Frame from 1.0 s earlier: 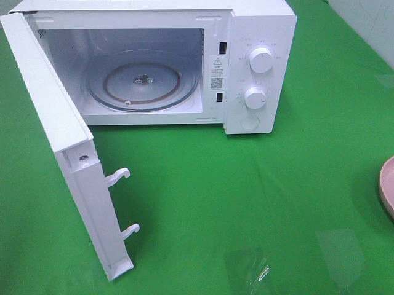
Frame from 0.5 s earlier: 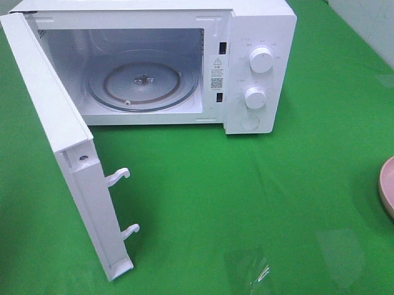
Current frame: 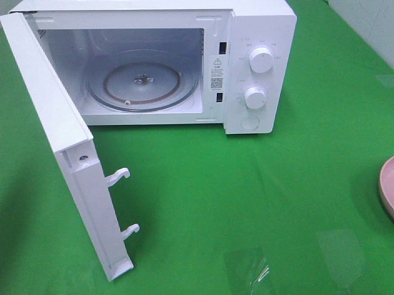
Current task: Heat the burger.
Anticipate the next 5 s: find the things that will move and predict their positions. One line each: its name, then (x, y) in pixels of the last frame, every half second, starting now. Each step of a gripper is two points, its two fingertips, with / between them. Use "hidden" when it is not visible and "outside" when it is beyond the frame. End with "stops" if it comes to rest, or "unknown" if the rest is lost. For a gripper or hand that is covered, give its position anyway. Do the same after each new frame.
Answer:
white microwave door: (63, 134) (63, 134) (63, 134) (73, 128) (97, 112) (122, 96) (124, 87) (127, 78) stops
black robot gripper: outside outside outside (40, 96)/(34, 137) (75, 90)/(70, 126) (110, 84)/(106, 115) (145, 81)/(149, 109) (180, 77)/(191, 104) (190, 74)/(203, 97) (193, 87)/(204, 109) (174, 123)/(179, 146)

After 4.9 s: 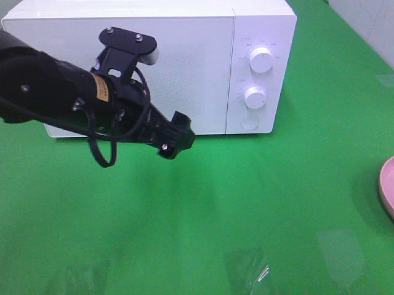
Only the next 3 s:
black robot gripper: (188, 120)/(193, 140) (118, 137)/(122, 173) outside outside outside outside outside

